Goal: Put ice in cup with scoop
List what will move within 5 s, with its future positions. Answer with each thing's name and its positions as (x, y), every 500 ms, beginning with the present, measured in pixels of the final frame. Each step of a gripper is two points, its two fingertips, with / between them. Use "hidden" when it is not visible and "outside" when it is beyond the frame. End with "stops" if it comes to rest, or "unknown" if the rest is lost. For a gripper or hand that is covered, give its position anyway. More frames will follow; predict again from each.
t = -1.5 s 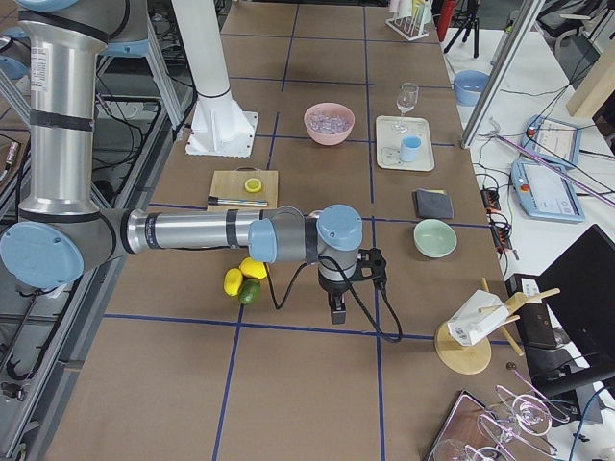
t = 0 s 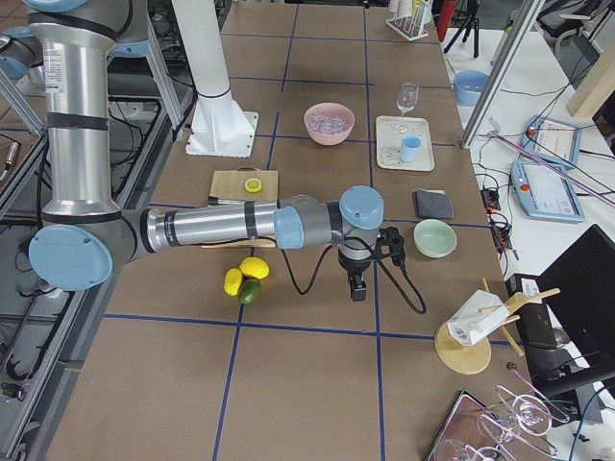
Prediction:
robot's left gripper: (378, 1)/(367, 9) (372, 40)/(355, 44) (354, 81)/(336, 82) (343, 106)/(324, 107) (341, 115)/(321, 116) stops
robot's right gripper: (348, 265)/(355, 296) (354, 251)/(360, 281) (354, 246)/(361, 275) (354, 244)/(361, 272) (354, 238)/(361, 266) (344, 204)/(346, 229) (316, 197)/(316, 219) (295, 205)/(293, 226) (289, 212)/(287, 229) (293, 214)/(292, 225) (293, 218)/(293, 225)

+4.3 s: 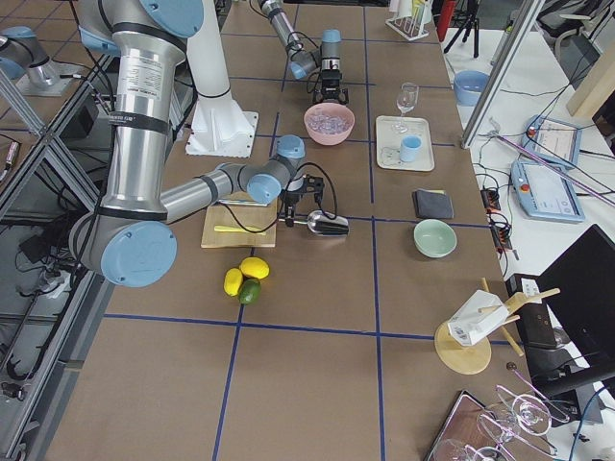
metal scoop: (324, 224) (324, 224) (324, 224) (325, 221) (327, 216) (329, 210) (334, 190) (339, 171) (337, 155) (329, 140) (322, 126)
robot's right gripper: (292, 214)/(290, 226) (293, 216)/(293, 225) (293, 219)/(292, 226) (292, 221)/(291, 228) (292, 222)/(291, 227) (296, 213)/(297, 218) (306, 207)/(309, 211) (317, 189)/(321, 192) (309, 172)/(313, 175) (298, 149)/(303, 151) (298, 128)/(303, 130)

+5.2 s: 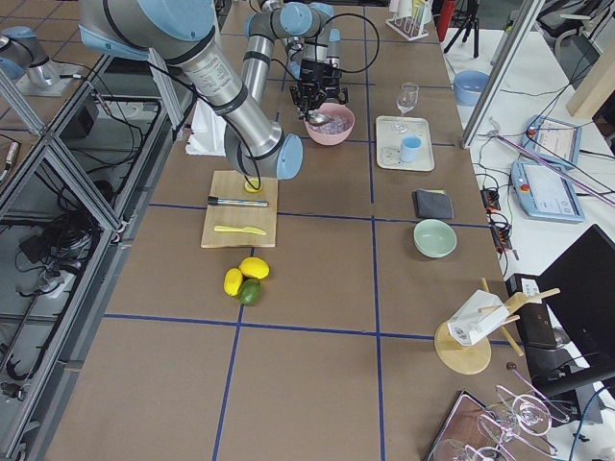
metal scoop: (318, 119) (318, 119) (318, 119) (318, 119) (321, 119) (323, 120) (326, 120) (329, 121) stops
robot's right gripper: (301, 121)/(306, 122) (299, 113)/(304, 114) (300, 114)/(305, 115) (303, 118)/(308, 119) (306, 120)/(311, 121) (307, 126)/(312, 127) (309, 130)/(314, 130) (311, 136)/(316, 137) (309, 139)/(314, 140) stops

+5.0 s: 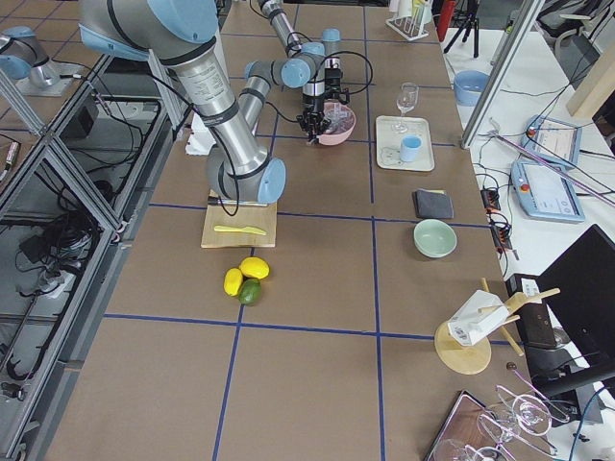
metal scoop: (332, 120) (333, 116) (335, 112) (351, 118) (380, 127) (394, 133) (398, 137) (398, 140) (394, 139) stops
robot's right gripper: (311, 143)/(316, 144) (311, 138)/(316, 139) (317, 136)/(321, 138) (331, 139)/(336, 140) (361, 139)/(366, 141) (377, 153)/(382, 155) (379, 156)/(383, 158) (379, 148)/(385, 150) (377, 143)/(382, 145) stops

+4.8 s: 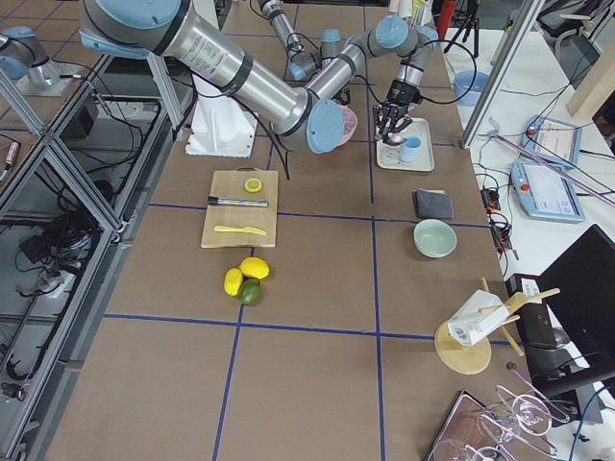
metal scoop: (393, 138) (391, 138) (388, 137) (385, 136) (371, 154) (356, 173) (340, 192) (334, 203) (329, 215) (326, 221) (325, 221)
robot's right gripper: (377, 142)/(382, 144) (377, 139)/(382, 141) (375, 140)/(380, 143) (363, 140)/(367, 143) (334, 148)/(336, 152) (312, 166)/(312, 171) (303, 190)/(303, 194) (297, 205)/(296, 209) (294, 217)/(293, 221) stops

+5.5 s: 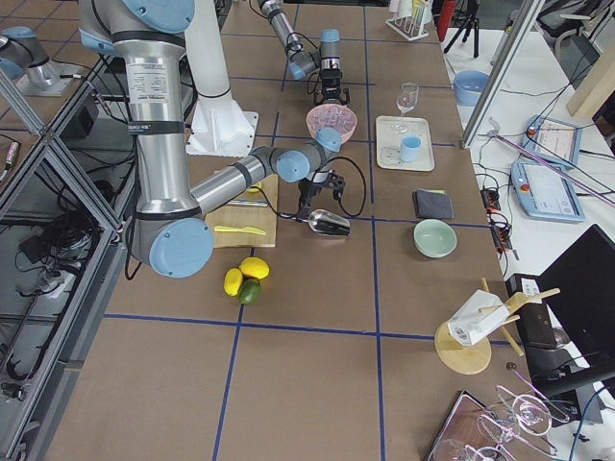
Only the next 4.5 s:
robot's left gripper: (342, 116)/(322, 117) (342, 116)/(323, 117) (343, 113)/(323, 114) (347, 109)/(327, 110) (365, 88)/(345, 89) (388, 45)/(371, 52) (388, 4)/(376, 13) outside outside outside
robot's right gripper: (300, 204)/(297, 221) (332, 197)/(332, 217) (353, 243)/(361, 267) (336, 303)/(345, 336) (328, 304)/(333, 340) (330, 298)/(334, 333) stops

